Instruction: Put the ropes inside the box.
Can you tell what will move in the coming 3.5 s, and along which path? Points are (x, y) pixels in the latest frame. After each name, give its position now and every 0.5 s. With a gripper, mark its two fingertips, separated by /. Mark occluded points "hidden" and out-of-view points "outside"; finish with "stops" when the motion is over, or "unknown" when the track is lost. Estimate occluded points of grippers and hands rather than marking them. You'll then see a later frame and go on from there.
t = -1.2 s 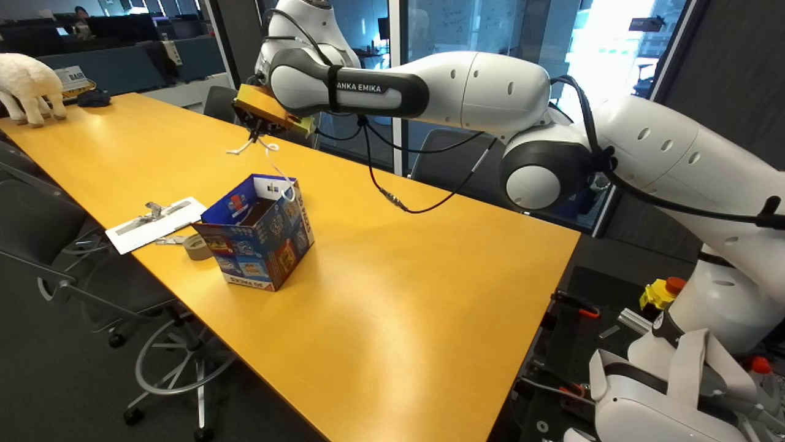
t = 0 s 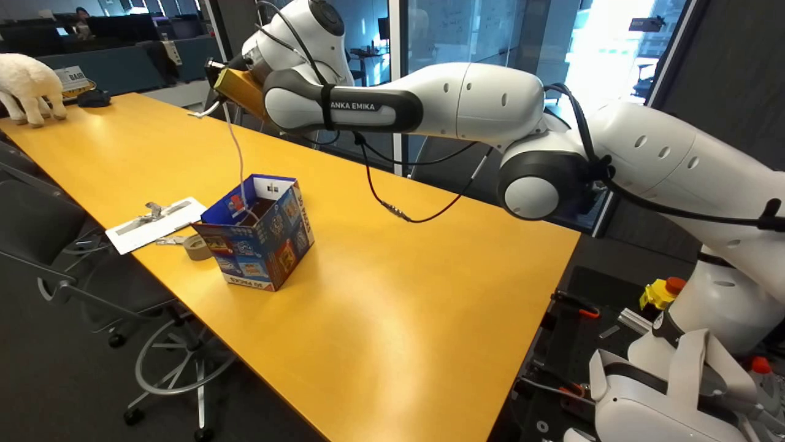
white rope: (234, 144) (247, 172) (256, 198) hidden hidden hidden hidden hidden
gripper: (217, 100)/(216, 99) (233, 148)/(232, 148) (260, 187)/(258, 187) (267, 195)/(262, 194) (280, 192)/(255, 188) (304, 167)/(270, 170) (348, 167)/(320, 180) (376, 164)/(353, 179)

